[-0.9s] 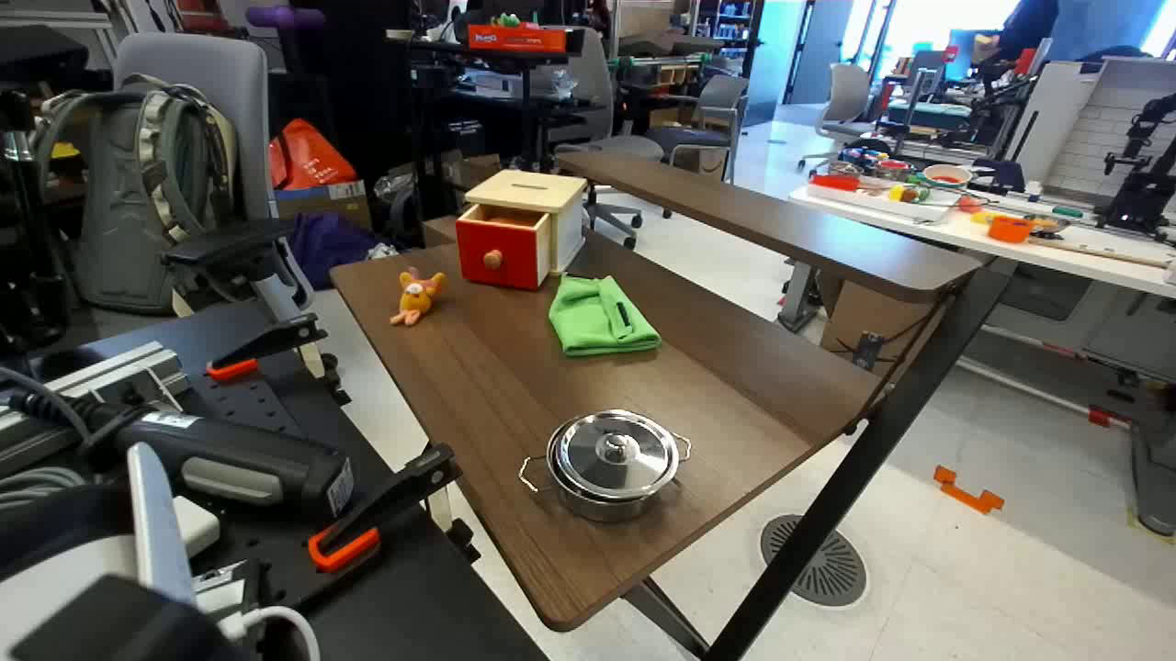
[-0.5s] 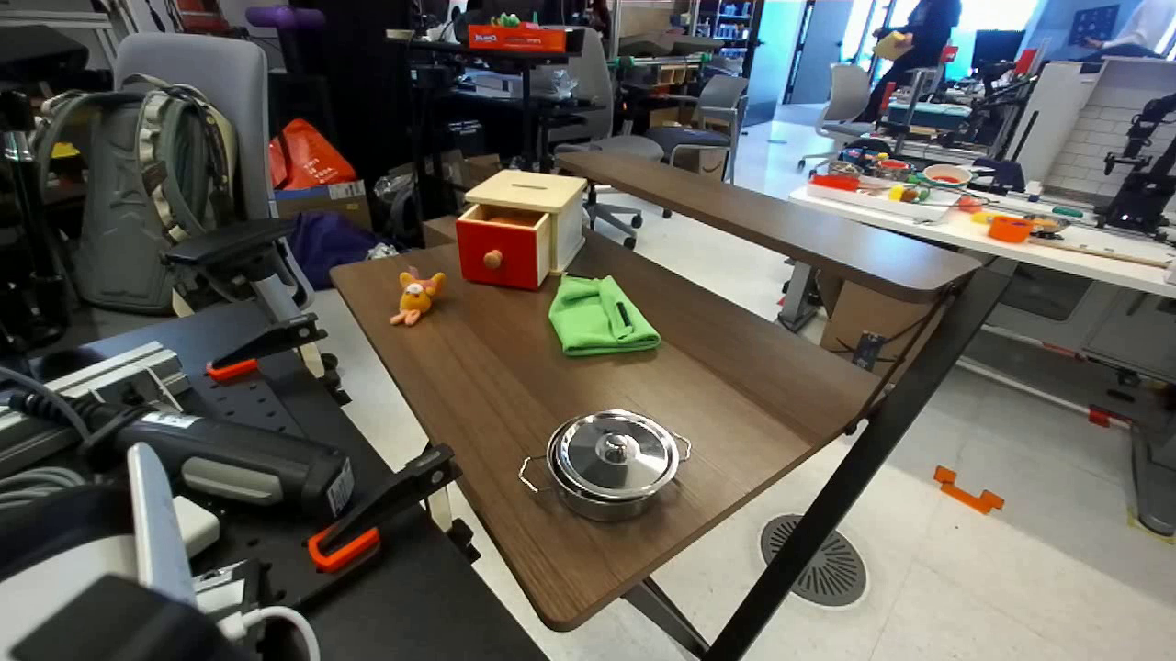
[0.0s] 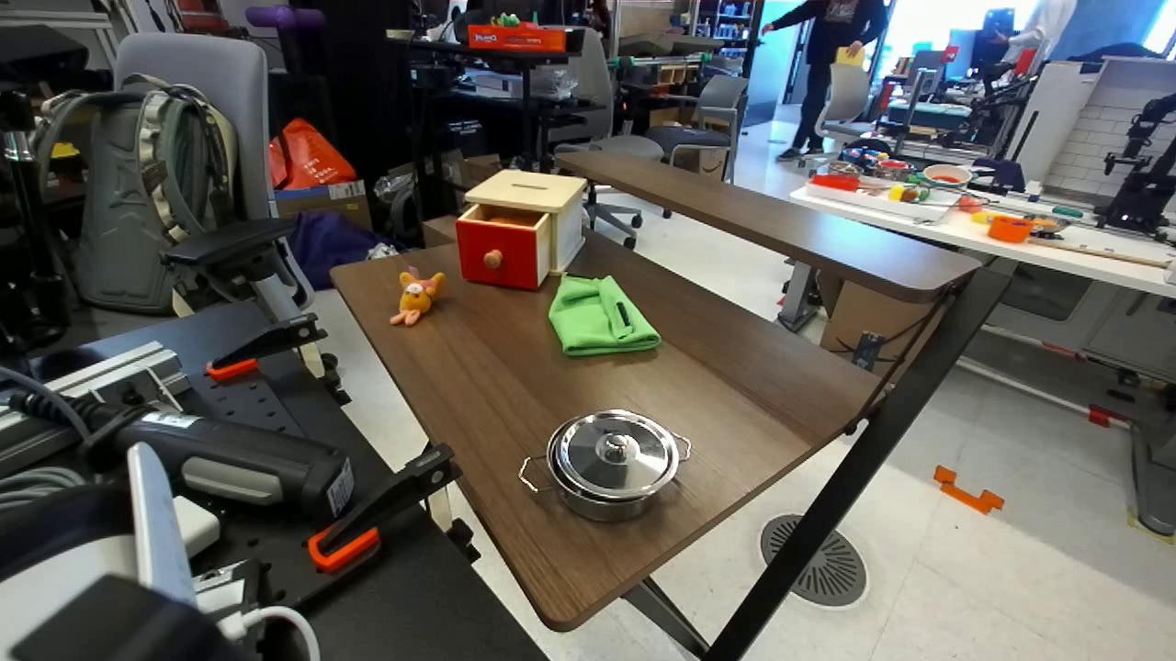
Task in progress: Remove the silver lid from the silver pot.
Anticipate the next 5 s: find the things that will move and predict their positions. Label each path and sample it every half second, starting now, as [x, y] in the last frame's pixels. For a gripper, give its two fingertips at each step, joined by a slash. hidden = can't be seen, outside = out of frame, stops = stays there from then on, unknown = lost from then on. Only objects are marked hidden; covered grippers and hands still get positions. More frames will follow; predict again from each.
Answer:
gripper: outside outside outside outside [645, 178]/[516, 157] [678, 384]/[570, 340] [671, 474]/[574, 417] [666, 491]/[570, 432] [649, 493]/[581, 451] [648, 482]/[580, 442] [641, 473]/[580, 438]

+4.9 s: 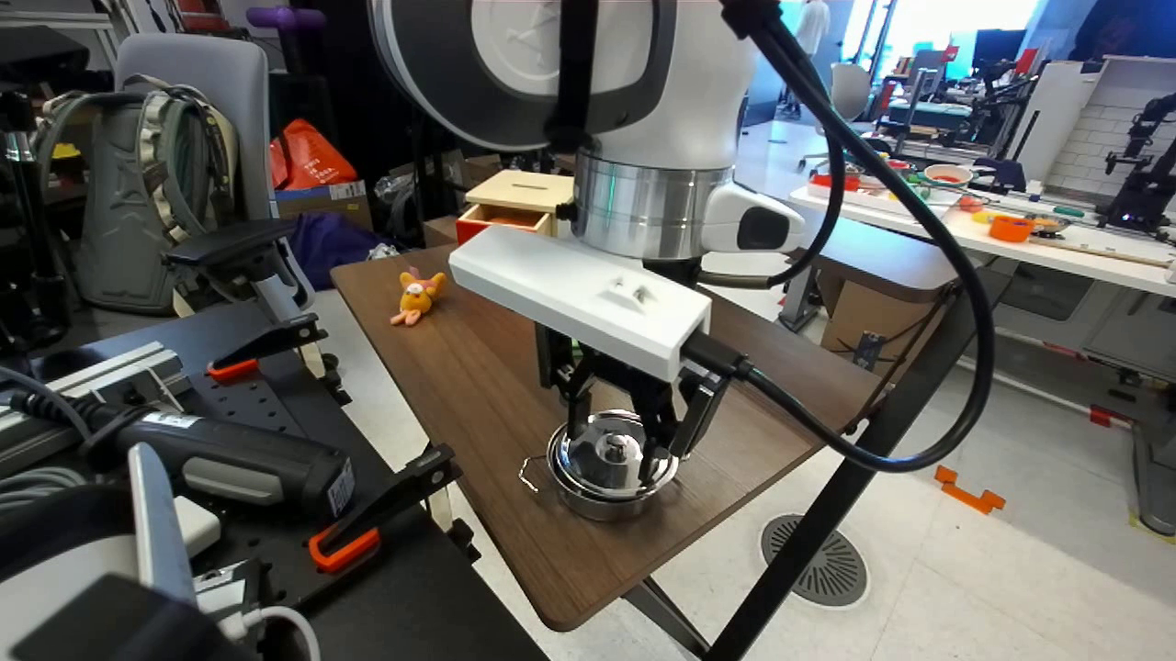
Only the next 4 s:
silver pot lid: [616, 454] [618, 452] [630, 433] [668, 346] [706, 259] [721, 330] [714, 392] [704, 408] [696, 408]
gripper: [645, 474]/[577, 436] [620, 463]/[601, 452] [630, 441]/[611, 430] [665, 320]/[647, 311] [709, 267]/[691, 259] [720, 339]/[705, 330] [716, 401]/[701, 392] [704, 416]/[687, 405] [721, 380]/[663, 347]

